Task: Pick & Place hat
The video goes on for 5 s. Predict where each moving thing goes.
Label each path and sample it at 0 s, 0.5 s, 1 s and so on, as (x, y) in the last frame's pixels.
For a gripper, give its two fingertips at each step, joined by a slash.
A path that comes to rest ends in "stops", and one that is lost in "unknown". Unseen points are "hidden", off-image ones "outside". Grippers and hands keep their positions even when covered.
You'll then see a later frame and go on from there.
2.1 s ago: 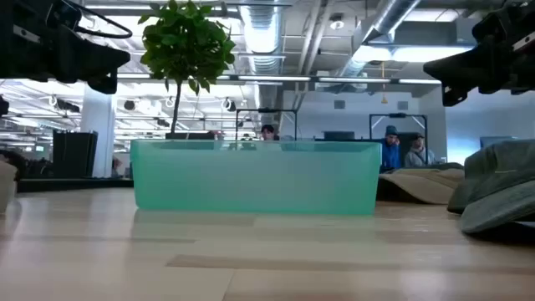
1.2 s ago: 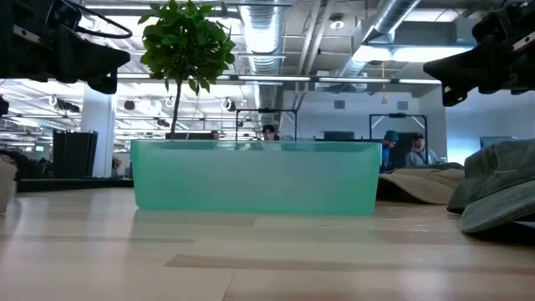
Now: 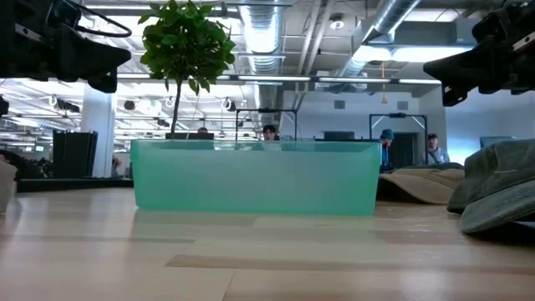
tan baseball cap: (4, 186) (4, 186) (4, 186) (4, 186) (4, 186) (4, 186) (4, 186) (4, 186) (3, 186) (8, 160) (38, 105)
robot's left gripper: (127, 53)/(127, 53) (136, 51)/(136, 51) (204, 25)/(204, 25) (213, 22)/(213, 22) (117, 1)/(117, 1) (62, 18)/(76, 9) outside outside outside outside outside

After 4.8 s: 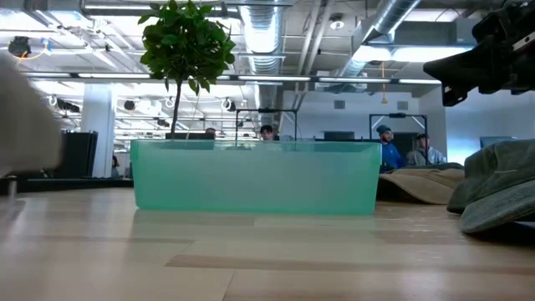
tan baseball cap: (17, 120) (69, 84) (104, 38) (208, 55) (236, 110) (253, 146) (251, 153) stops
robot's left gripper: outside outside outside outside (252, 59)/(252, 58) (257, 99)/(257, 98) (251, 104)/(251, 101) (249, 104)/(248, 100) (251, 7)/outside (205, 17)/(205, 16) (182, 44)/(182, 44)

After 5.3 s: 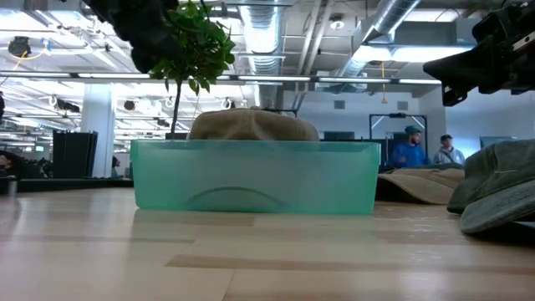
robot's left gripper: (185, 59)/(185, 59) (199, 72)/(199, 72) (167, 86)/(167, 86) (143, 81)/(143, 81) (140, 62)/(140, 62) stops
robot's right gripper: (425, 68)/(424, 69) (424, 70)/(422, 71) (413, 60)/(413, 60) (357, 39)/(357, 39) (383, 72)/(383, 72) (419, 72)/(428, 71) (436, 84)/(462, 80) (448, 138)/(476, 137) (446, 157)/(473, 158) (439, 175)/(466, 178) (427, 180)/(448, 185)

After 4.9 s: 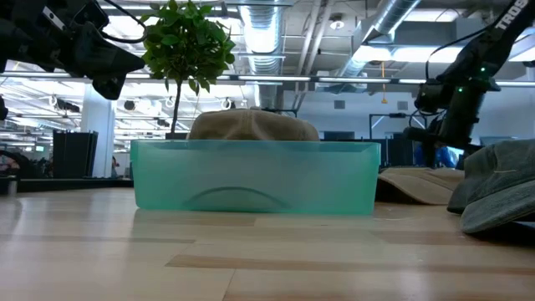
grey-green baseball cap: (434, 178) (434, 178) (420, 158) (389, 111) (335, 83) (273, 97) (257, 130) hidden hidden hidden hidden
robot's right gripper: (424, 178)/(448, 184) (437, 184)/(438, 184) (427, 140)/(427, 140) (401, 73)/(401, 73) (341, 48)/(341, 48) (279, 70)/(279, 70) (261, 111)/(261, 111) (271, 135)/(271, 135) (279, 146)/(284, 147) (284, 118)/(300, 123) (293, 75)/(309, 84)

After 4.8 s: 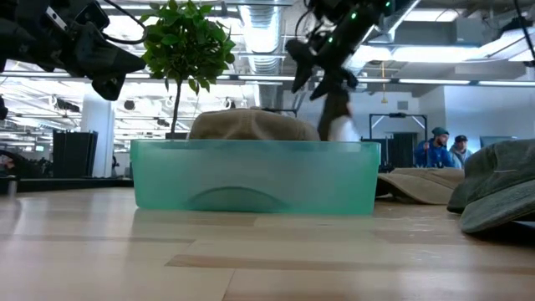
robot's left gripper: (143, 64)/(143, 64) (143, 64)/(143, 64) (147, 39)/(147, 39) (191, 8)/(191, 8) outside (180, 22)/(180, 22) (145, 23)/(145, 23) (140, 18)/(140, 18) (143, 29)/(143, 29) stops
robot's right gripper: (292, 91)/(309, 98) (296, 69)/(312, 79) (332, 82)/(334, 82) (385, 76)/(385, 76) (470, 89)/(470, 89) (377, 47)/(377, 47) (353, 55)/(354, 55) (465, 77)/(465, 77) (482, 109)/(492, 110) (452, 140)/(487, 145) (446, 175)/(483, 177)

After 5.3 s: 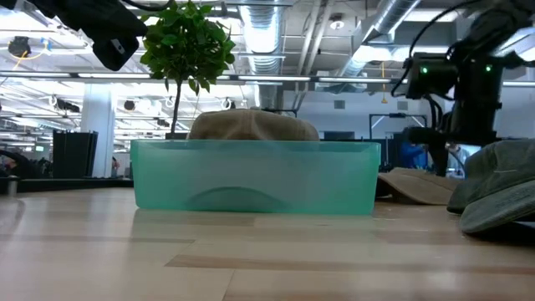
tan baseball cap: (251, 156) (251, 156) (251, 156) (250, 156) (250, 156) (250, 156) (250, 157) (246, 159) (240, 162) stops
tan baseball cap: (432, 187) (431, 187) (394, 131) (356, 74) (307, 24) (245, 45) (238, 101) (241, 123) (243, 130) (242, 137) (241, 145)
translucent green plastic bin: (256, 176) (256, 176) (255, 176) (255, 176) (254, 176) (254, 176) (254, 176) (248, 176) (238, 176) stops
robot's right gripper: (440, 189)/(477, 194) (454, 199)/(463, 200) (419, 149)/(420, 150) (387, 50)/(387, 50) outside outside (257, 71)/(258, 71) (259, 95)/(263, 95) (276, 81)/(285, 84) (289, 71)/(305, 78) (316, 20)/(329, 34)

